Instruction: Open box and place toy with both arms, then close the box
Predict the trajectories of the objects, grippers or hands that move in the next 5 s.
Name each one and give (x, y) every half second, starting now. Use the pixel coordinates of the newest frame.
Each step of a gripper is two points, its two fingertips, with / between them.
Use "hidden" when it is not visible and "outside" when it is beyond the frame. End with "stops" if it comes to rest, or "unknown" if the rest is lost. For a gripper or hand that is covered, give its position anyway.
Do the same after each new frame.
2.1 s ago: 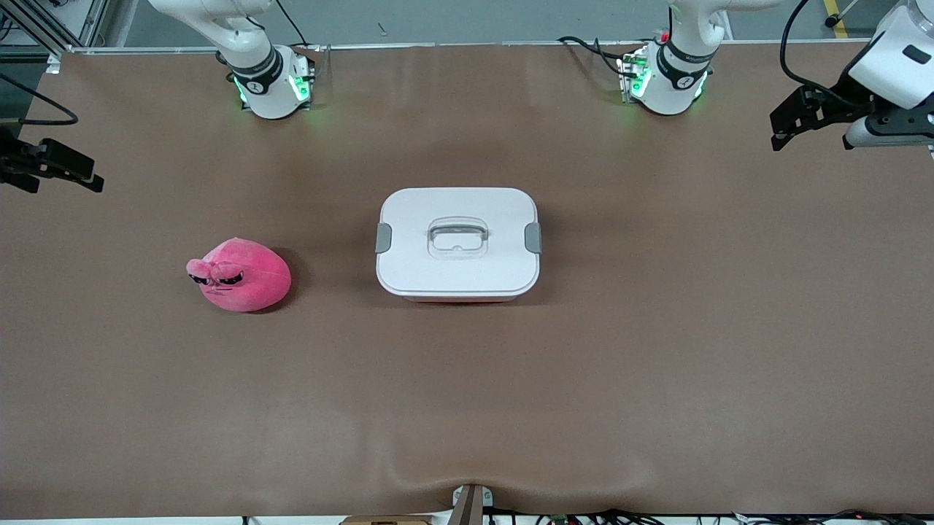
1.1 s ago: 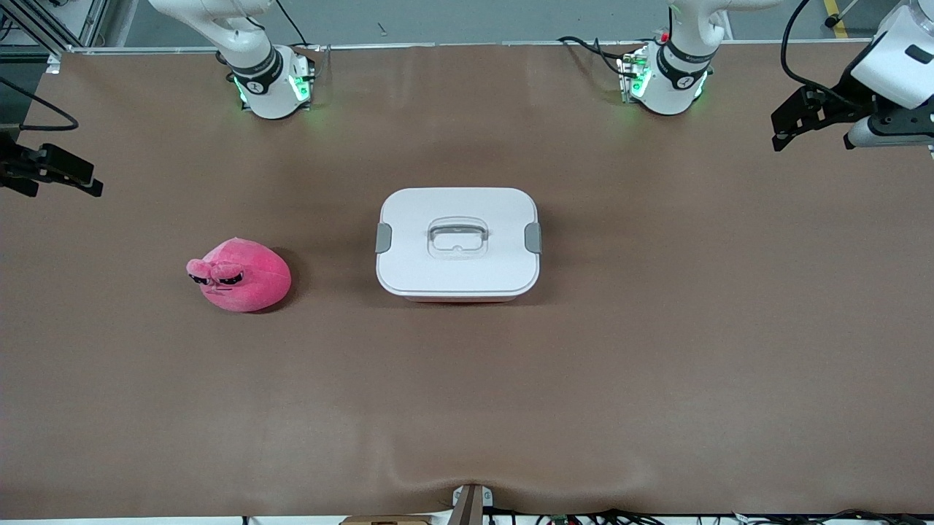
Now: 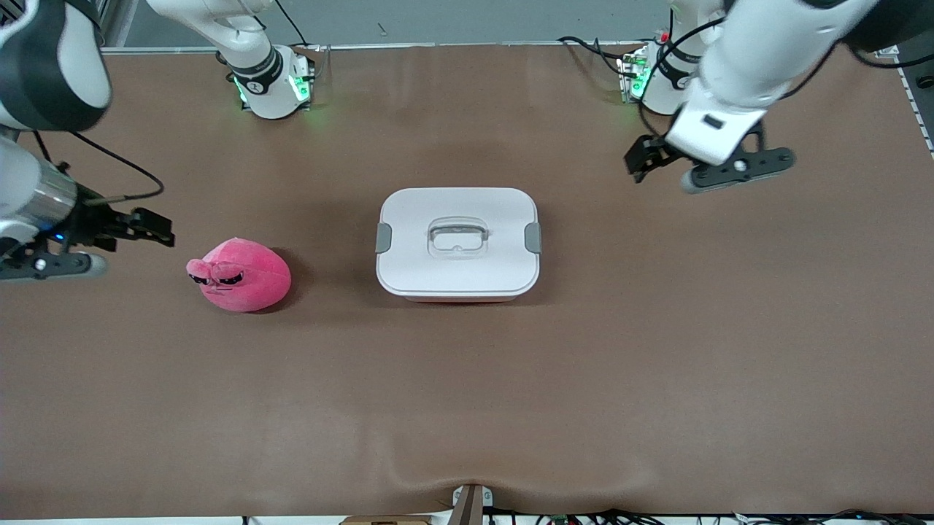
white box lid with grey handle: (458, 242) (458, 242) (458, 242) (458, 242) (458, 242) (458, 242) (458, 242) (464, 242) (478, 243) (493, 244) (526, 255)
pink plush toy: (241, 276) (241, 276) (241, 276) (241, 276) (241, 276) (241, 275) (241, 273) (238, 270) (232, 264) (225, 258) (246, 247)
robot's left gripper: (638, 177)/(693, 166) (562, 188)/(609, 166) (512, 200)/(548, 170) (472, 219)/(489, 183) (459, 233)/(461, 197) (457, 241)/(458, 208) (458, 239)/(459, 217) (463, 239)/(463, 236) (463, 236)/(463, 234) (481, 227)/(480, 223) (538, 253)/(537, 250)
robot's right gripper: (116, 243)/(170, 239) (167, 263)/(215, 258) (198, 264)/(242, 258) (203, 276)/(245, 270) (208, 276)/(245, 271) (207, 271)/(240, 265) (209, 265)/(241, 259) (220, 263)/(234, 260) (214, 259)/(219, 258) (202, 250)/(207, 249) (198, 239)/(203, 237)

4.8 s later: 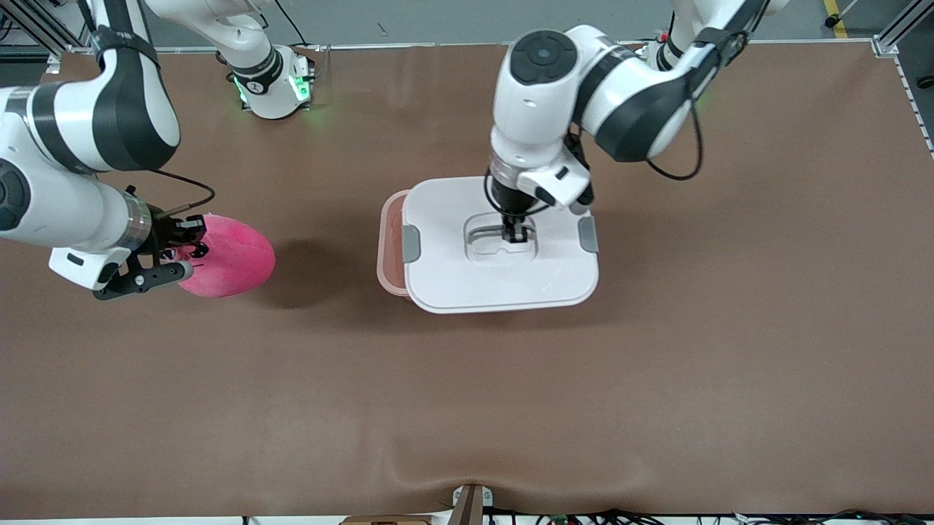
white box lid with grey handle: (501, 245) (557, 266) (613, 288) (660, 305) (690, 314) (694, 318) (682, 324) (657, 335) (651, 338) (664, 335) (660, 319)
pink plush toy: (222, 255) (277, 238) (331, 220) (378, 209) (402, 212) (409, 221) (407, 228) (401, 232) (408, 235) (470, 245) (473, 248)
robot's left gripper: (508, 238)/(508, 234) (580, 272)/(580, 268) (638, 296)/(640, 293) (668, 306)/(670, 303) (706, 317)/(708, 314) (713, 322)/(716, 319) (689, 322)/(691, 320) (669, 339)/(671, 337) (665, 344)/(666, 341) (682, 337)/(682, 334) (691, 313)/(690, 309)
robot's right gripper: (192, 241)/(198, 239) (217, 235)/(222, 232) (294, 201)/(298, 196) (371, 162)/(372, 157) (390, 176)/(389, 171) (401, 195)/(400, 191) (396, 199)/(394, 195) (392, 202)/(390, 198) (392, 206)/(389, 198) (400, 224)/(385, 188) (346, 254)/(336, 208)

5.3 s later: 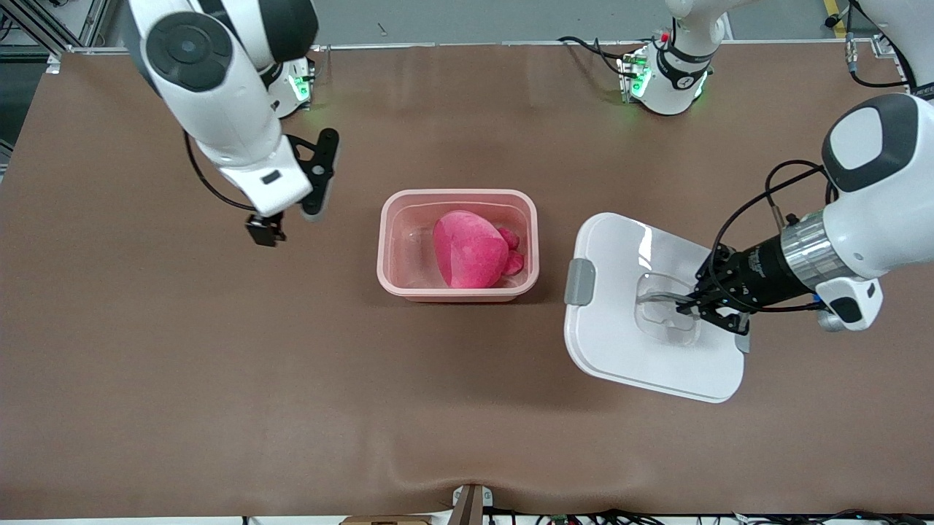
white box lid with grey handle: (657, 308) (586, 282) (516, 256) (466, 239) (461, 239) stops
robot's left gripper: (679, 310)/(678, 306) (590, 279)/(590, 275) (501, 246)/(501, 242) (472, 227)/(471, 224) (463, 230)/(463, 228) stops
robot's right gripper: (282, 236)/(294, 186) (167, 208)/(221, 180) (50, 186)/(113, 182) (37, 183)/(97, 184) (54, 199)/(111, 199) (31, 197)/(92, 195) (17, 203)/(79, 199) (56, 207)/(115, 204) (32, 204)/(91, 205) (21, 203)/(83, 204) (32, 207)/(92, 207)

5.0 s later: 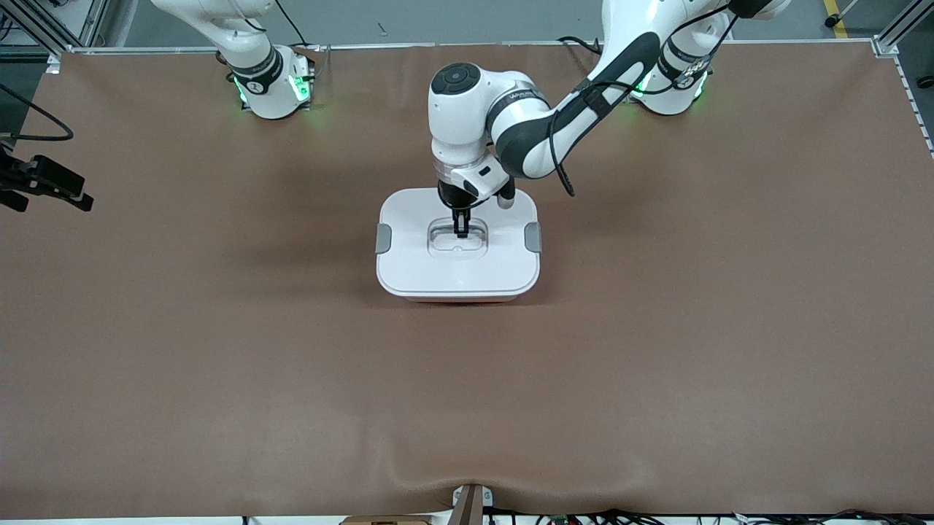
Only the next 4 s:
robot's left gripper: (461, 235)/(461, 232) (462, 243)/(463, 231) (476, 251)/(478, 215) (516, 238)/(528, 198) (582, 230)/(610, 190) (654, 229)/(697, 197) (748, 199)/(802, 176) (783, 165)/(847, 158) (790, 142)/(857, 141)

